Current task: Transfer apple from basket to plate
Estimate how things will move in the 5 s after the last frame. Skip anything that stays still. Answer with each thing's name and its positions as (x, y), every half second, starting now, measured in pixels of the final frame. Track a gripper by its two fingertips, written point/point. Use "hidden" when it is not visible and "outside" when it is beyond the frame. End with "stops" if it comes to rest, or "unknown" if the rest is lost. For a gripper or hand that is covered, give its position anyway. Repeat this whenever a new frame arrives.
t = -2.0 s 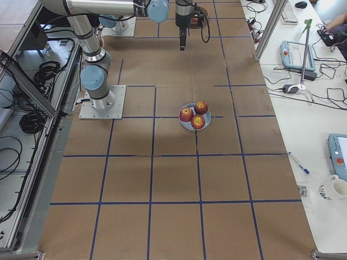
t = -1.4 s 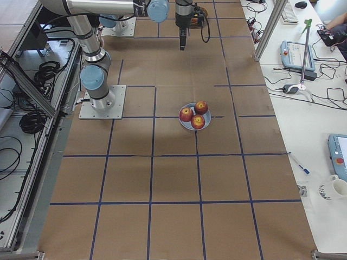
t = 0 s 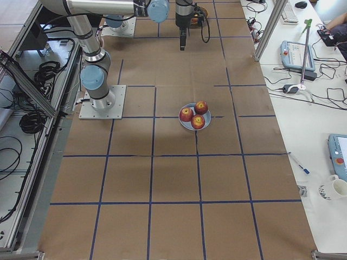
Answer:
red-yellow apple: hidden hidden hidden hidden hidden hidden hidden (197, 32) (197, 49) (195, 52) (192, 55)
robot's left gripper: outside/(183, 3) (193, 9)/(189, 15) (198, 12)/(194, 18) (198, 14)/(194, 19) (197, 16)/(193, 22) (196, 19)/(193, 22) (197, 19)/(196, 22) (200, 32)/(200, 36) (198, 50)/(198, 55) (194, 54)/(194, 59) (192, 55)/(192, 60)

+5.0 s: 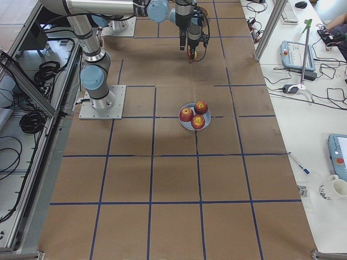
robot's left gripper: (192, 55)/(192, 60) (192, 55)/(192, 61) (194, 45)/(194, 54) (189, 12)/(188, 20) outside outside stops
robot's right gripper: (183, 40)/(182, 50) (183, 40)/(182, 50) (183, 40)/(182, 50) (183, 40)/(182, 50) (183, 39)/(183, 50) (188, 36)/(188, 46) (194, 39)/(193, 48) (194, 48)/(194, 56) (191, 54)/(191, 62) (193, 55)/(192, 60) (197, 44)/(197, 50)

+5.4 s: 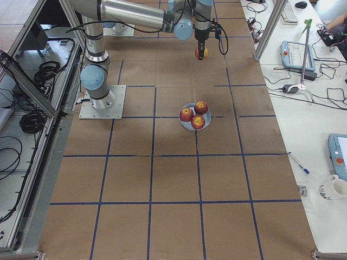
red-yellow apple: (201, 53) (202, 76) (203, 97) (201, 103) (199, 106) stops
robot's right gripper: (200, 52)/(200, 58) (201, 77)/(202, 84) (200, 98)/(203, 106) (199, 106)/(201, 114) (197, 107)/(199, 115) (195, 107)/(197, 115) (194, 106)/(196, 116) (194, 98)/(197, 110) (193, 70)/(196, 82) (184, 45)/(185, 55) (182, 41)/(183, 51)

